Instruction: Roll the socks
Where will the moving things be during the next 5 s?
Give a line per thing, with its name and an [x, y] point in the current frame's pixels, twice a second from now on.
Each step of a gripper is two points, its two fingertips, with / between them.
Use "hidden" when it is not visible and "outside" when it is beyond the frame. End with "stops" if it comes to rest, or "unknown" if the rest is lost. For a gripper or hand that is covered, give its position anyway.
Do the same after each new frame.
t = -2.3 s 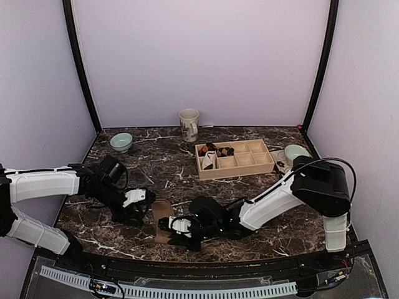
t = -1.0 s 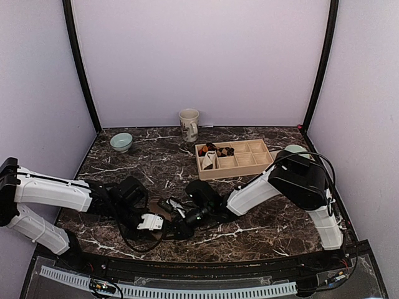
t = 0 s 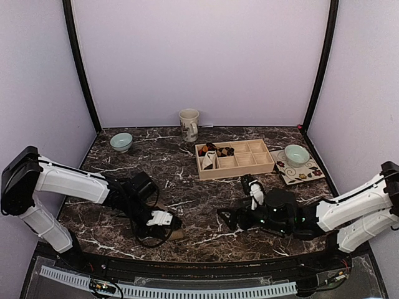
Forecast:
brown ribbed sock: [170, 224] [188, 223] [196, 224] [194, 223] [194, 223] [193, 224] [189, 224] [184, 223] [179, 223] [176, 223] [175, 222]
robot's left gripper: [165, 236]/[165, 238] [179, 237]/[179, 238] [191, 236]/[190, 237] [188, 235]/[187, 235] [187, 234]/[187, 235] [186, 235]/[185, 235] [182, 228]/[179, 232] [156, 201]/[159, 212] [145, 184]/[148, 204] [155, 224]/[152, 238] [166, 232]/[163, 241]
robot's right gripper: [218, 211]/[237, 201] [246, 194]/[264, 181] [218, 229]/[230, 202] [212, 250]/[219, 220] [195, 245]/[197, 223] [195, 242]/[195, 228] [190, 238]/[191, 235] [183, 240]/[183, 238] [178, 240]/[179, 239] stops

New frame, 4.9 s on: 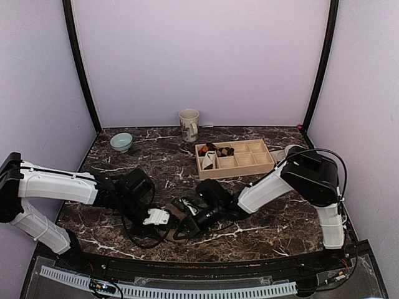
brown ribbed sock: [176, 222] [174, 222] [173, 222] [176, 227] [170, 224] [167, 222] [166, 222] [165, 222] [160, 220] [159, 216] [161, 216]
robot's left gripper: [165, 230]/[162, 240] [169, 229]/[166, 239] [172, 232]/[172, 234] [170, 233]/[170, 235] [163, 231]/[163, 233] [162, 232]/[162, 233] [161, 234]/[161, 235] [161, 234]/[160, 237] [149, 220]/[149, 227] [149, 211]/[150, 216] [154, 211]/[155, 216]
robot's right gripper: [177, 240]/[179, 240] [177, 240]/[178, 240] [175, 234]/[185, 232] [217, 212]/[235, 208] [196, 206]/[216, 187] [188, 247]/[192, 222] [173, 243]/[173, 225] [169, 236]/[169, 233] stops

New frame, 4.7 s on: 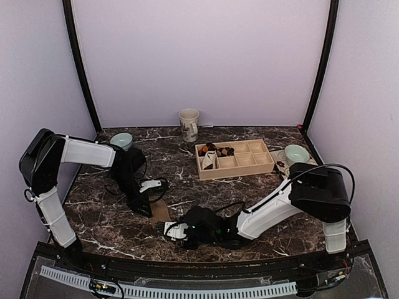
brown ribbed sock: [160, 215] [161, 217] [160, 218] [157, 219] [154, 220] [151, 219] [150, 218] [151, 217] [152, 217] [156, 216] [160, 218]
robot's left gripper: [149, 211]/[150, 216] [155, 211]/[156, 216] [157, 212]/[158, 217] [157, 210]/[157, 216] [134, 193]/[136, 200] [126, 209]/[126, 217] [139, 221]/[134, 236] [145, 223]/[142, 234] [150, 225]/[149, 227] stops
robot's right gripper: [170, 233]/[170, 232] [164, 235]/[164, 234] [162, 236]/[162, 235] [161, 234]/[162, 233] [160, 234]/[160, 234] [157, 234]/[157, 234] [157, 235]/[158, 235] [157, 235]/[157, 234] [159, 233]/[166, 228] [212, 216]/[235, 207] [203, 217]/[223, 195]

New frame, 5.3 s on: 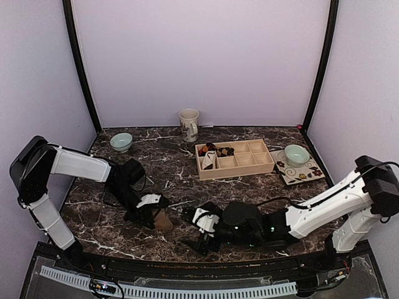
brown ribbed sock: [161, 219] [161, 220] [159, 220] [157, 222] [154, 224] [158, 226] [160, 230] [159, 233] [155, 233] [151, 234] [151, 234]
robot's left gripper: [153, 227]/[153, 228] [152, 231]/[152, 232] [152, 232]/[151, 233] [151, 232]/[150, 234] [140, 211]/[140, 216] [149, 212]/[150, 217] [165, 212]/[165, 217] [159, 206]/[159, 212] [147, 186]/[148, 192] [122, 169]/[124, 184] [132, 225]/[125, 242]
robot's right gripper: [181, 240]/[192, 212] [164, 242]/[164, 220] [163, 240]/[162, 223] [159, 233]/[158, 230] [162, 236]/[162, 234] [168, 242]/[168, 239] [170, 245]/[170, 242] [162, 249]/[163, 247] [159, 251]/[159, 249] stops

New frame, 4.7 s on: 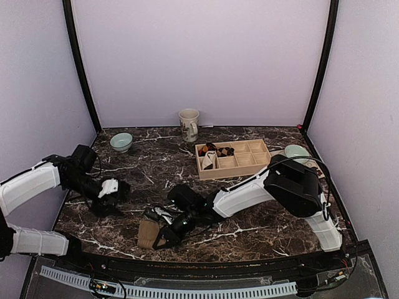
brown ribbed sock: [151, 234] [151, 234] [150, 234] [150, 232] [155, 231] [169, 233] [178, 232] stops
robot's left gripper: [126, 200]/[123, 214] [139, 232]/[130, 248] [146, 238]/[140, 249] [145, 238]/[145, 240] [146, 237]/[145, 239] [173, 234]/[172, 236] [170, 237]/[169, 239] [168, 236]/[167, 238] stops
robot's right gripper: [159, 251]/[160, 250] [159, 249]/[160, 249] [158, 248]/[159, 248] [160, 240]/[172, 236] [223, 199]/[245, 196] [213, 229]/[231, 207] [199, 253]/[209, 231] [181, 250]/[190, 225] [174, 248]/[178, 232] [172, 243]/[175, 230] [184, 244]/[189, 229]

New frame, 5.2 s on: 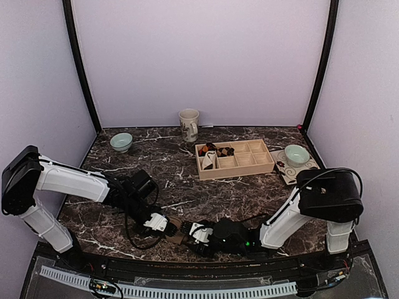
brown ribbed sock: [176, 232] [175, 231] [173, 232] [170, 231] [167, 228] [166, 229] [168, 234] [167, 234] [168, 237] [171, 240] [170, 240]
robot's left gripper: [166, 235]/[165, 237] [166, 235]/[165, 237] [165, 235]/[164, 236] [163, 234]/[162, 236] [158, 224]/[153, 236] [160, 229]/[155, 238] [161, 230]/[156, 238] [164, 237]/[159, 243] [164, 241]/[164, 242] stops
robot's right gripper: [184, 243]/[190, 227] [178, 251]/[187, 226] [173, 246]/[177, 232] [170, 242]/[173, 236] [168, 236]/[169, 235] [169, 241]/[171, 241] [174, 244]/[175, 244] [174, 244]/[175, 244] [177, 229]/[196, 229] [229, 217]/[255, 207] [229, 228]/[253, 211]

